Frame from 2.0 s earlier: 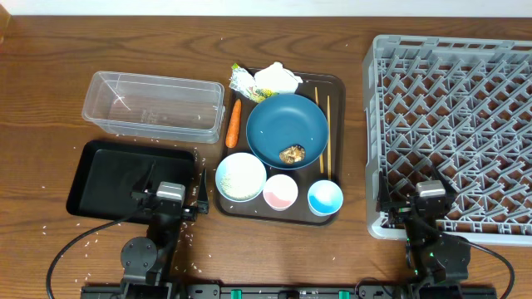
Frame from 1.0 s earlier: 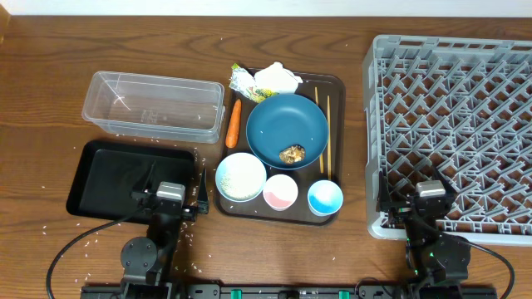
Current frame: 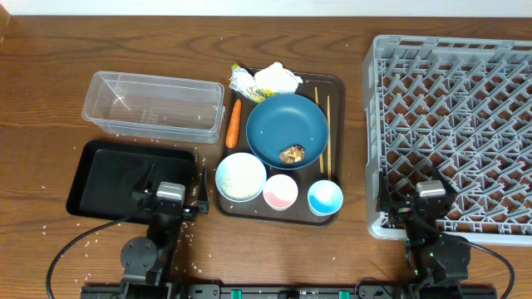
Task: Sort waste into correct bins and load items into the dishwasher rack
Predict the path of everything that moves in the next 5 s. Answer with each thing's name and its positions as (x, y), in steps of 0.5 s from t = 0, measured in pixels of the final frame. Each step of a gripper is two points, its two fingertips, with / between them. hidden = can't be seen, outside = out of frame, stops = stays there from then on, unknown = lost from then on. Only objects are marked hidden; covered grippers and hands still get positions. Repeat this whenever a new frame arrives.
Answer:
robot's left gripper: (156, 161)/(201, 168) (156, 161)/(201, 168) (156, 161)/(201, 168) (156, 161)/(201, 168) (167, 156)/(213, 170) (159, 122)/(209, 136) (161, 82)/(211, 90) (215, 105)/(257, 115) (228, 119)/(267, 127) (233, 136)/(264, 141) (254, 171)/(284, 180)
robot's right gripper: (381, 173)/(428, 166) (381, 173)/(428, 166) (381, 173)/(428, 166) (382, 172)/(429, 165) (383, 167)/(433, 157) (389, 140)/(437, 127) (362, 93)/(403, 87) (353, 99)/(389, 97) (353, 104)/(389, 105) (355, 107)/(391, 109) (357, 107)/(395, 110)

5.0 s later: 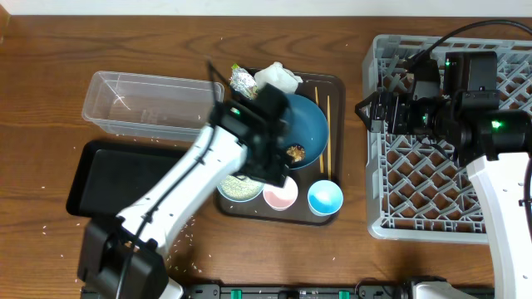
pink cup: (280, 192) (280, 192) (281, 192) (277, 194) (270, 144) (291, 128) (298, 122) (345, 106) (417, 108) (518, 160) (523, 182)
robot's left gripper: (254, 171)/(284, 180) (258, 181)/(285, 192) (263, 188)/(275, 192) (261, 189)/(262, 189) (249, 132)/(250, 132) (286, 114)/(287, 114) (285, 110)/(285, 110) (283, 102)/(288, 112) (261, 89)/(270, 98) stops
robot's right gripper: (357, 107)/(395, 110) (358, 108)/(396, 110) (358, 110)/(396, 113) (358, 110)/(396, 113) (357, 111)/(394, 113) (331, 120)/(350, 106) (312, 143)/(307, 102) (303, 133)/(303, 112) (426, 106)/(443, 111) outside outside

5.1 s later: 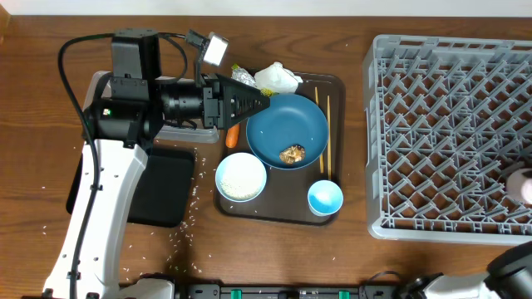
light blue cup: (325, 198) (325, 198) (325, 198) (325, 199) (323, 199) (319, 196) (304, 158) (293, 108) (299, 112) (295, 110) (389, 93)
robot's left gripper: (260, 93)/(270, 101) (262, 123)/(285, 130) (287, 162)/(309, 175) (305, 191)/(312, 196) (311, 189)/(314, 190) (310, 188)/(311, 189) (298, 134)/(299, 135) (283, 104)/(284, 104) (290, 109)/(290, 109) (288, 102)/(290, 104) (279, 84)/(283, 88)
robot's right gripper: (530, 173)/outside (522, 135)/outside (504, 123)/outside (508, 124)/outside (508, 124)/outside (508, 124)/outside (468, 113)/(497, 132) (371, 126)/(385, 101) (314, 137)/(321, 96) (293, 128)/(296, 107) (394, 104)/(412, 100)

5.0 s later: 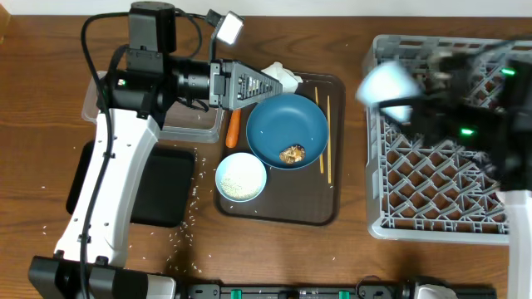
dark blue plate: (287, 131) (287, 131) (287, 131) (287, 131) (287, 131) (287, 131) (287, 131) (287, 131) (287, 131) (292, 131) (300, 133)
brown food scrap: (292, 154) (292, 154) (292, 154) (292, 154) (292, 154) (292, 154) (292, 154) (292, 154) (292, 154) (296, 155) (303, 157)
wooden chopstick: (319, 130) (319, 130) (319, 130) (319, 130) (319, 130) (319, 130) (319, 130) (319, 130) (319, 130) (324, 130) (331, 130)
robot's left gripper: (279, 84)/(283, 88) (279, 84)/(283, 88) (279, 84)/(283, 88) (279, 84)/(283, 88) (279, 86)/(283, 89) (261, 96)/(283, 98) (214, 126)/(242, 127) (225, 105)/(252, 108) (244, 117)/(268, 122) (251, 132)/(262, 134) (262, 134)/(264, 134)
robot's right gripper: (394, 104)/(412, 100) outside outside outside outside outside (439, 90)/(477, 108) (412, 93)/(450, 106) stops

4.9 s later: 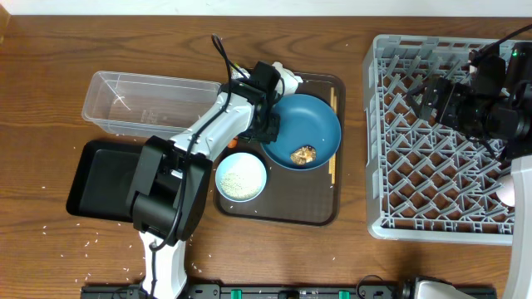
dark blue plate: (300, 131) (301, 141) (301, 144) (256, 137) (156, 153) (116, 174) (111, 175) (105, 170) (105, 170) (100, 166) (97, 161)
brown food scrap: (303, 155) (303, 165) (302, 168) (263, 164) (177, 171) (142, 189) (141, 184) hidden (140, 179) hidden hidden
robot's left gripper: (259, 134)/(266, 135) (261, 133)/(266, 134) (263, 138)/(263, 138) (227, 117)/(228, 117) (97, 161)/(99, 161) (82, 178)/(83, 178) (77, 177)/(78, 176) (74, 175)/(75, 175) (73, 175)/(74, 174) (64, 168)/(65, 168) (61, 164)/(62, 164)

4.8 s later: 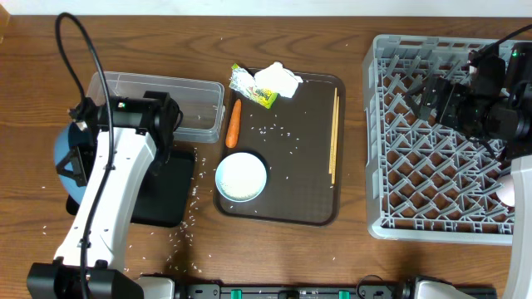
dark blue plate: (96, 163) (98, 158) (152, 126) (248, 109) (307, 101) (335, 98) (448, 78) hidden (515, 104) (517, 115) (516, 121)
robot's left gripper: (62, 166)/(63, 166) (65, 159)/(66, 159) (110, 129)/(111, 128) (221, 91)/(223, 91) (257, 92)/(258, 92) (241, 88)/(277, 91) (231, 86)/(284, 91) (229, 92)/(281, 98) (228, 96)/(279, 101) (226, 100)/(277, 105) (226, 101)/(277, 106)
robot's right gripper: (409, 96)/(449, 110) (409, 96)/(449, 110) (397, 88)/(432, 95) (338, 93)/(363, 83) (334, 90)/(349, 86) (364, 84)/(364, 84) (528, 79)/(528, 79) outside outside outside outside

